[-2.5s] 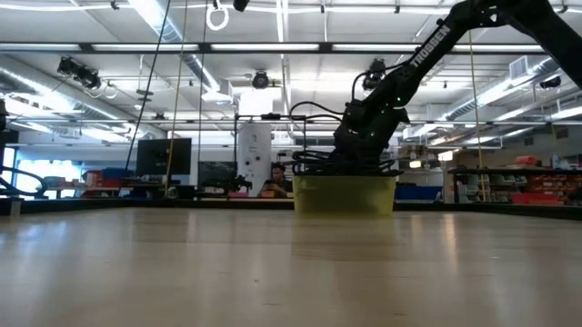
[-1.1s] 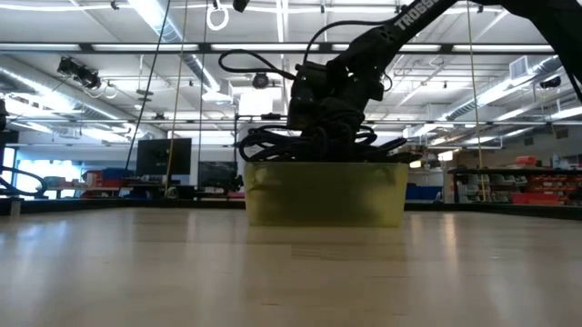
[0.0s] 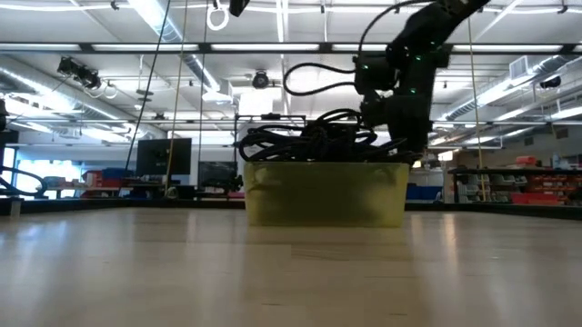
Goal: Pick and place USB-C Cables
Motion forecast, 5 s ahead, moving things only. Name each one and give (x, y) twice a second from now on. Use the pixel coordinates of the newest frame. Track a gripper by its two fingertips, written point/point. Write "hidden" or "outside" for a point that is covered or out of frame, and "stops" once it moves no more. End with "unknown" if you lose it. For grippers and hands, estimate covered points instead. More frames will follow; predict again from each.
yellow bin of black cables: (326, 193) (314, 193) (306, 193) stops
robot's left gripper: outside outside outside outside (287, 1)/outside (261, 24)/(265, 8) (230, 30)/(231, 18) outside outside (137, 32)/(121, 18) (143, 40)/(127, 27)
robot's right gripper: (401, 174)/(401, 174) (378, 178)/(378, 178) (368, 169)/(368, 169) (371, 164)/(371, 164) (369, 152)/(369, 152) (384, 37)/(384, 37) outside outside outside (512, 11)/(511, 13) (502, 2)/(500, 4)

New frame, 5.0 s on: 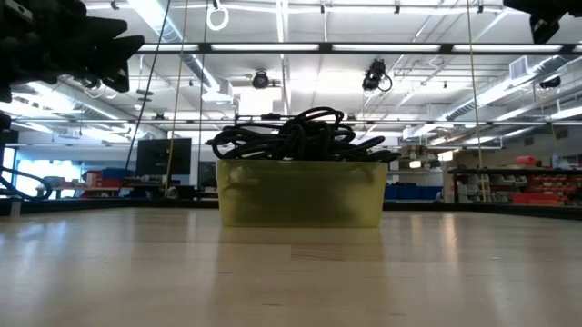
robot's left gripper: (143, 40)/(127, 27) (142, 42)/(126, 28) (143, 47)/(126, 34) (149, 53)/(136, 38) (156, 72)/(148, 60) (151, 81)/(151, 80) (151, 80)/(151, 80) (152, 69)/(151, 68) stops
robot's right gripper: (503, 2)/(502, 4) (452, 46)/(451, 48) (450, 59)/(449, 61) (448, 83)/(447, 84) (444, 91)/(443, 91) (443, 96)/(443, 96) stops

